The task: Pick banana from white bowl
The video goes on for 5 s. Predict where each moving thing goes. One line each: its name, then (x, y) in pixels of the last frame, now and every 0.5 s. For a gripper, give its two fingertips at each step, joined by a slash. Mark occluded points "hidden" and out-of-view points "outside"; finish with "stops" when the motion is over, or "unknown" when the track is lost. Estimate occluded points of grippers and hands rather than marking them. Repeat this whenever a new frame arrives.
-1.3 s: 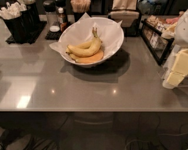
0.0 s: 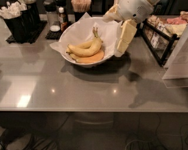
robot gripper: (117, 55)/(103, 19) (110, 53)/(97, 18) (104, 51)/(90, 18) (94, 48)/(81, 22) (88, 45)/(79, 27) (84, 46)/(79, 33) (83, 53)/(76, 38) (81, 55)/(75, 41) (80, 56)/(76, 43) (80, 57)/(78, 44) (80, 57)/(79, 45)

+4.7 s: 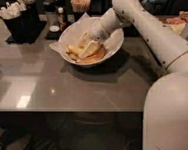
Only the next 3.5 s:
yellow banana: (87, 50) (87, 50) (87, 50) (87, 50) (87, 50) (91, 42) (94, 36) (97, 32)
robot gripper: (80, 57)/(78, 45) (81, 57)/(79, 45) (81, 56)/(80, 46) (81, 56)/(81, 48) (81, 56)/(81, 48) (85, 48)/(85, 39) (89, 43)/(88, 33) (91, 40)/(91, 28)

